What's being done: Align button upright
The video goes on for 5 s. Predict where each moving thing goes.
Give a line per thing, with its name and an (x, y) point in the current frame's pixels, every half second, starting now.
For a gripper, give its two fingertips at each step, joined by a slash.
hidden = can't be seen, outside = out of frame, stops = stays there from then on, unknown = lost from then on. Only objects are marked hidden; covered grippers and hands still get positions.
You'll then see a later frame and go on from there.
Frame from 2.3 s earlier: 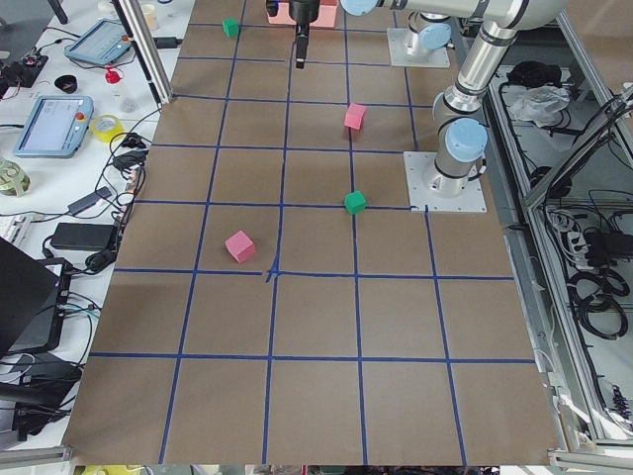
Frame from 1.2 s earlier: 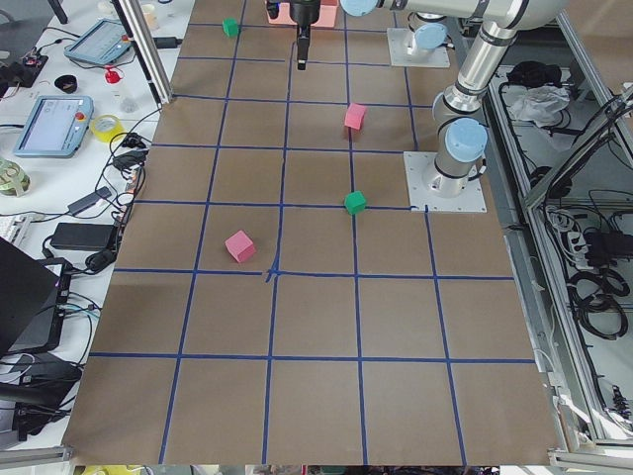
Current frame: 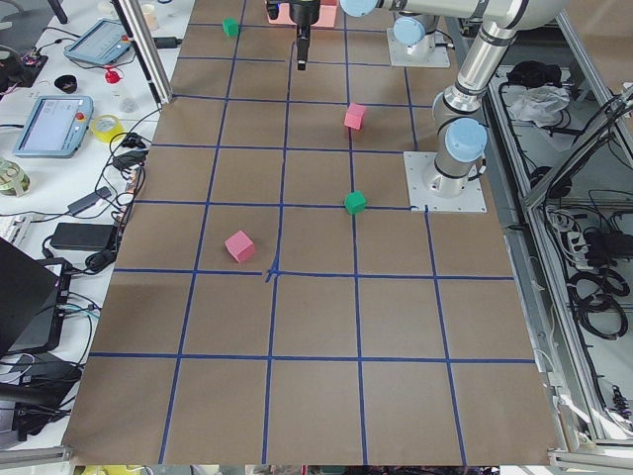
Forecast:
robot's right gripper: outside outside outside outside (294, 1)/outside (298, 7)/outside (298, 8)/outside (300, 9)/outside (300, 9)/(302, 3) (299, 1)/outside outside

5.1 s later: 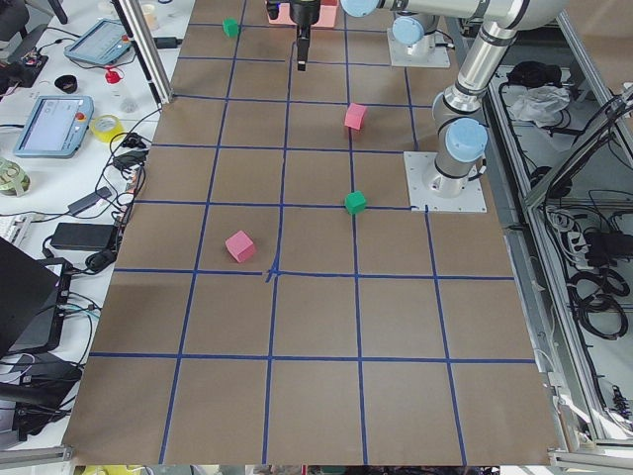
yellow-capped push button: hidden hidden (275, 11) (274, 34) (276, 67) (281, 84) (285, 97) stops
robot's right gripper: outside outside outside (274, 34)/(274, 29) (277, 75)/(278, 70) (284, 97)/(284, 92) (286, 98)/(286, 93) (288, 100)/(288, 94) (288, 100)/(288, 89) (285, 80)/(284, 66) (289, 25)/(292, 13)

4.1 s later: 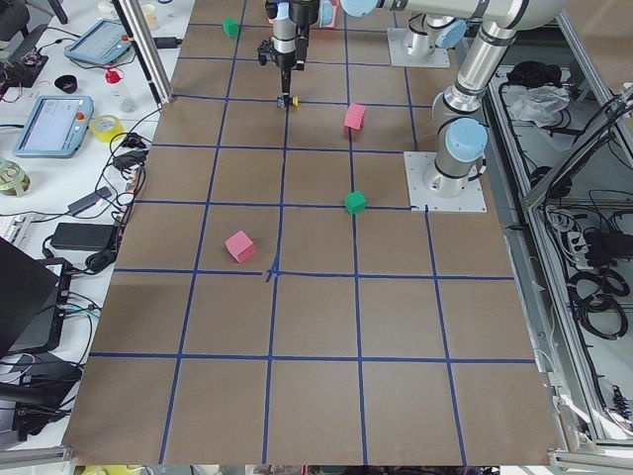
yellow-capped push button: (288, 101) (288, 101) (288, 101) (288, 101) (288, 101) (288, 101) (288, 101) (287, 101) (284, 99) (275, 92) (272, 89)
robot's left gripper: (300, 71)/(301, 51) (296, 71)/(297, 51) (289, 81)/(290, 62) (283, 88)/(282, 70) (283, 90)/(283, 73) (288, 100)/(289, 82) (291, 101)/(294, 84) (294, 108)/(297, 92) (293, 106)/(295, 99) (286, 98)/(287, 91) (276, 93)/(276, 85)
robot's right gripper: (287, 98)/(288, 86) (284, 69)/(284, 55) (290, 16)/(294, 4) (291, 5)/outside outside stops

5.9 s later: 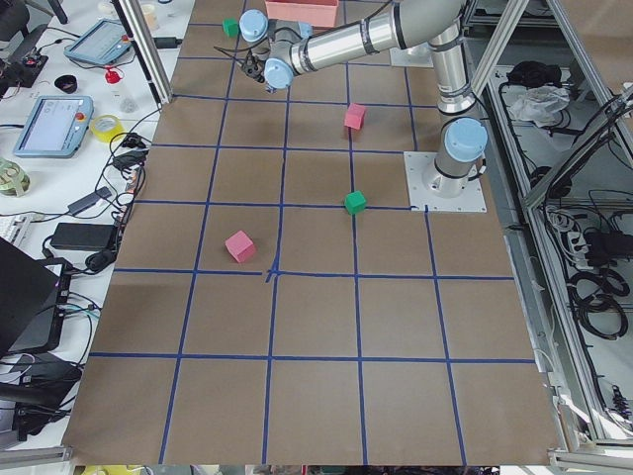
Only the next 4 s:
yellow-capped push button: (271, 85) hidden hidden hidden hidden hidden (286, 93) stops
robot's left gripper: (280, 77)/(272, 71) (279, 81)/(270, 78) (283, 81)/(274, 78) (289, 84)/(280, 81) (293, 84)/(276, 80) (287, 74)/(266, 64) (289, 50)/(272, 30) (301, 53)/(293, 32) (295, 61)/(298, 43)

